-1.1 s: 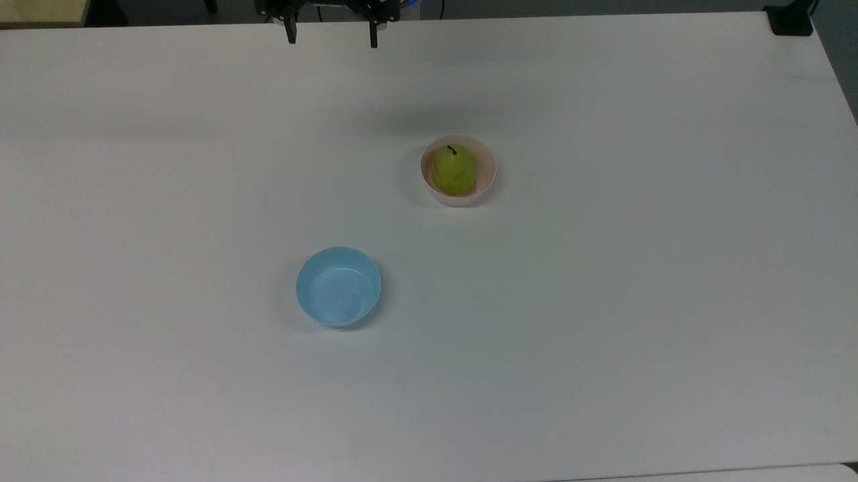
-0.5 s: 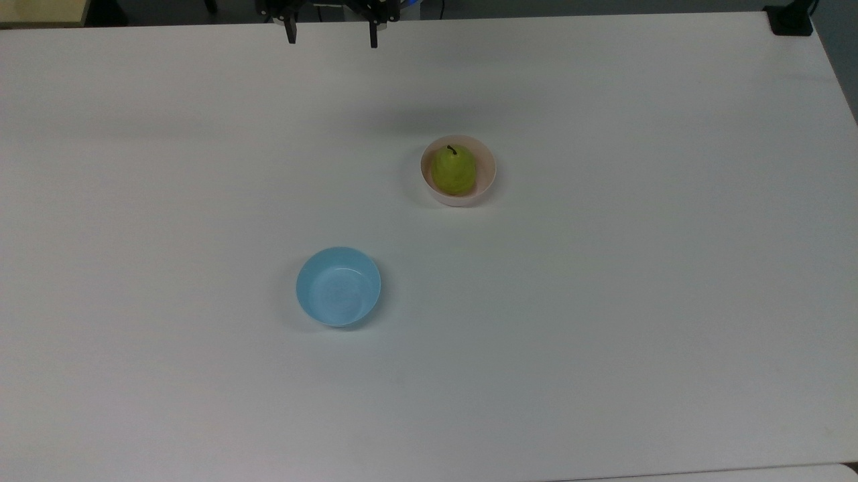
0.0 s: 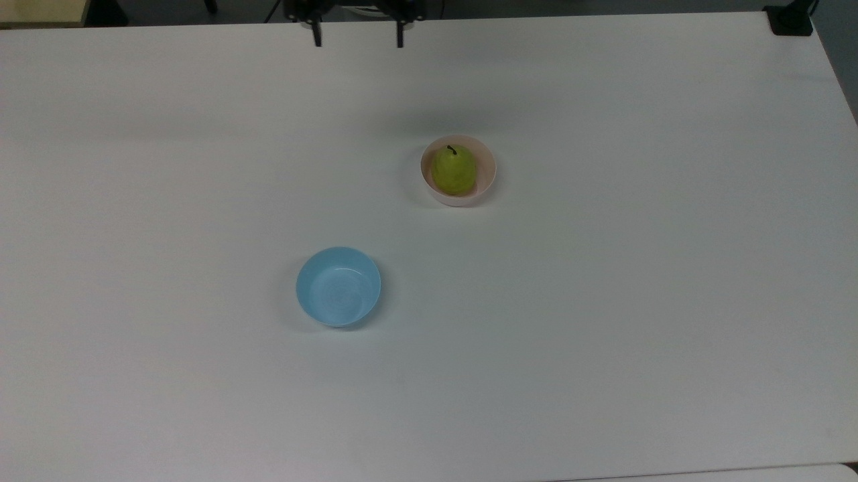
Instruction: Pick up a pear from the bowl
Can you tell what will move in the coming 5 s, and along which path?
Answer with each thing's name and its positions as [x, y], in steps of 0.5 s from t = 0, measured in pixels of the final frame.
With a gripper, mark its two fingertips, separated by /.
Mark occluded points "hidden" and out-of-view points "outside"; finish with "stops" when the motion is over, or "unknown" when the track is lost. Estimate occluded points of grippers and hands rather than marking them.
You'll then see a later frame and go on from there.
green pear: [454, 171] [454, 171] [454, 171] [454, 171] [454, 171] [455, 172] [457, 168] [460, 127] [395, 127] [304, 143] [282, 176]
gripper: [322, 54]/[390, 57] [397, 59]/[464, 57] [412, 109]/[475, 106] [420, 154]/[477, 151] [429, 180]/[479, 177] [436, 193]/[475, 190] [439, 192]/[475, 189] [437, 145]/[477, 142] [372, 137]/[413, 136] [279, 149]/[319, 150] [268, 185]/[304, 186]

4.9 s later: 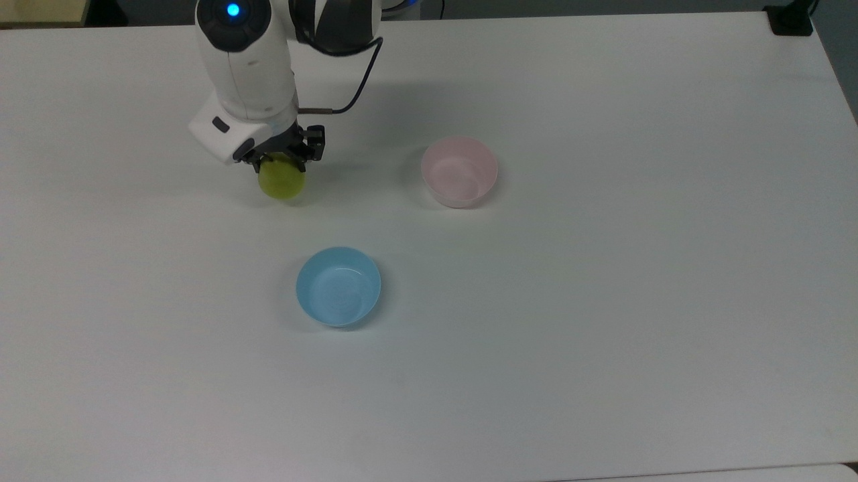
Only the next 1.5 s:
gripper: [268, 182]/[305, 184] [262, 187]/[308, 189] [250, 153]/[309, 158] [307, 86]/[372, 95]

